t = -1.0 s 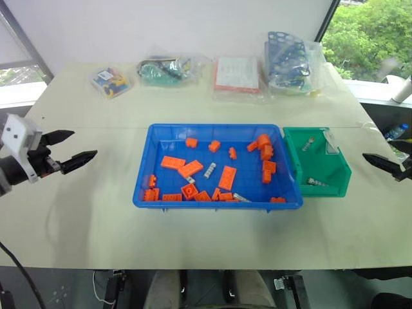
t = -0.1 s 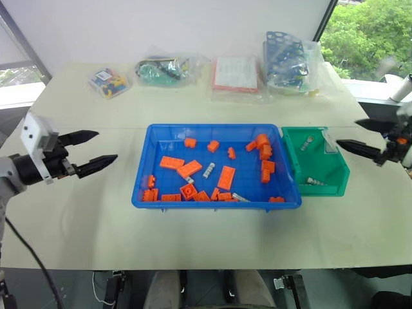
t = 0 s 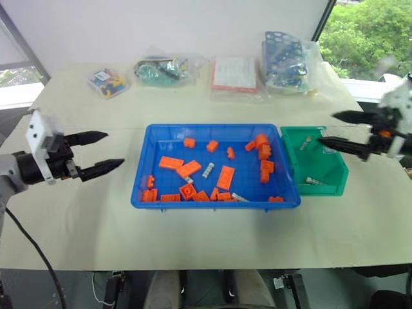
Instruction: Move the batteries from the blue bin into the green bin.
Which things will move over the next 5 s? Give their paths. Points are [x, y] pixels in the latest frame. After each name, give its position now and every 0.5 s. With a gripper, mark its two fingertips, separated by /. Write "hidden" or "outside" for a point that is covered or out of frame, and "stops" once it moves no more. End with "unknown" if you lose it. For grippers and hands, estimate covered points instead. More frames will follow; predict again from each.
silver battery: [187, 178] [185, 178] [184, 178] [183, 178] [182, 178] [182, 178] [183, 176] [183, 169] [304, 141] hidden hidden
flat orange brick: [189, 169] [187, 169] [186, 169] [180, 165] [164, 153] [164, 150] [166, 150] stops
left gripper: [108, 135]/[125, 160] [121, 143]/[136, 171] [133, 151]/[146, 183] [141, 151]/[152, 184] [146, 145]/[157, 177] [154, 150]/[162, 181] [158, 145]/[165, 175] [160, 145]/[167, 175] [168, 145]/[175, 175] stops
right gripper: [331, 115]/[316, 140] [271, 132]/[264, 157] [210, 148]/[211, 173] [178, 151]/[178, 172] [162, 136]/[156, 156] [194, 156]/[183, 173] [186, 164]/[178, 179] [185, 167]/[183, 171] [308, 140]/[302, 145] [290, 141]/[275, 155] [225, 156]/[223, 174]

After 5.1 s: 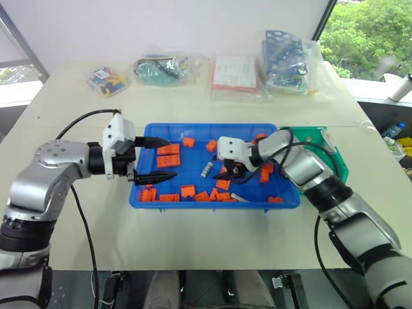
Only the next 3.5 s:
silver battery: [207, 170] [207, 170] [208, 162] [268, 159] [313, 170] hidden hidden hidden
silver battery: [240, 198] [240, 198] [241, 198] [241, 198] [240, 198] [240, 194] [240, 189] [240, 187]
flat orange brick: [225, 178] [228, 178] [229, 178] [229, 178] [228, 178] [228, 175] [228, 172] [228, 165]
left gripper: [170, 144]/[178, 174] [167, 142]/[175, 173] [167, 138]/[176, 169] [174, 139]/[182, 169] [182, 140]/[187, 171] [179, 140]/[185, 170] [176, 140]/[183, 170] [174, 139]/[182, 169]
right gripper: [212, 158]/[212, 178] [204, 162]/[209, 180] [208, 159]/[206, 165] [261, 133]/[251, 145] [268, 133]/[258, 154] [257, 152]/[250, 167] [246, 171]/[241, 181] [239, 183]/[237, 191]

